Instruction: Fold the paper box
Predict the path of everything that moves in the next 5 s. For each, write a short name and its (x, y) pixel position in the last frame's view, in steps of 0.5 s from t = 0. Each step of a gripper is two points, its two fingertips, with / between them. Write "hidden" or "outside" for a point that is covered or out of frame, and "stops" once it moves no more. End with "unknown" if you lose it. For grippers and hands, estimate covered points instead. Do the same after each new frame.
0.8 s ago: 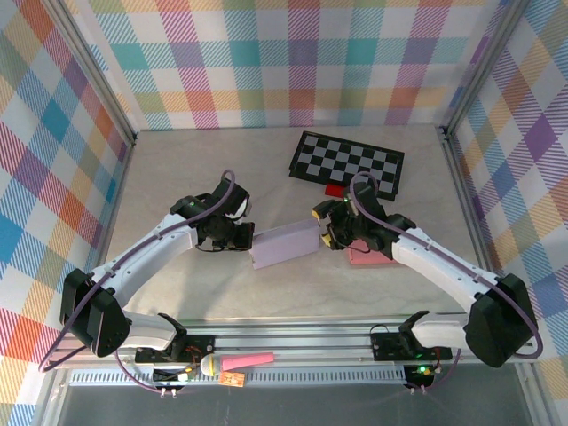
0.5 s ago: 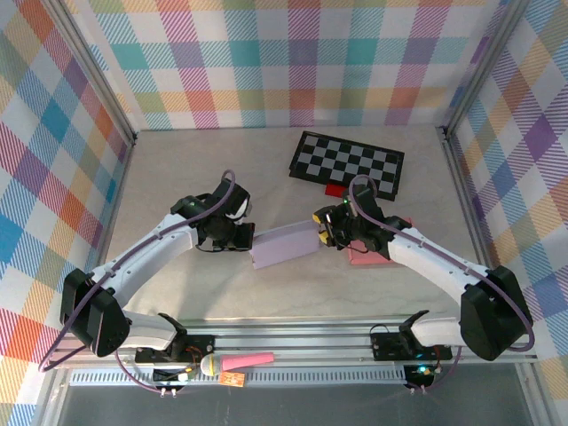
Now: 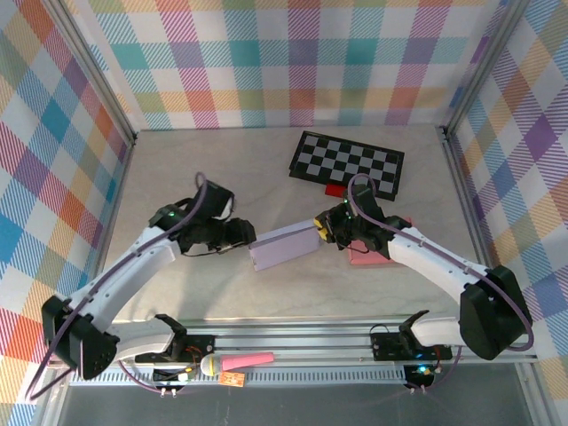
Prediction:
lavender paper box: (284, 245) (284, 245) (284, 246) (284, 247) (286, 248) (287, 255) (281, 258) (277, 255) stops
robot's left gripper: (239, 243)/(252, 239) (240, 247)/(251, 239) (243, 251)/(251, 245) (247, 251)/(252, 248) (250, 254)/(253, 252) (253, 264)/(257, 263) (241, 275)/(257, 269) (232, 249)/(245, 239) (185, 229)/(212, 210) (166, 242)/(197, 235) (179, 213)/(209, 210)
robot's right gripper: (316, 223)/(319, 229) (316, 222)/(318, 228) (316, 223)/(319, 230) (316, 227)/(319, 232) (310, 223)/(322, 246) (303, 228)/(313, 248) (296, 238)/(303, 253) (328, 249)/(350, 264) (377, 218)/(408, 231) (384, 241)/(416, 245) (379, 208)/(408, 209)

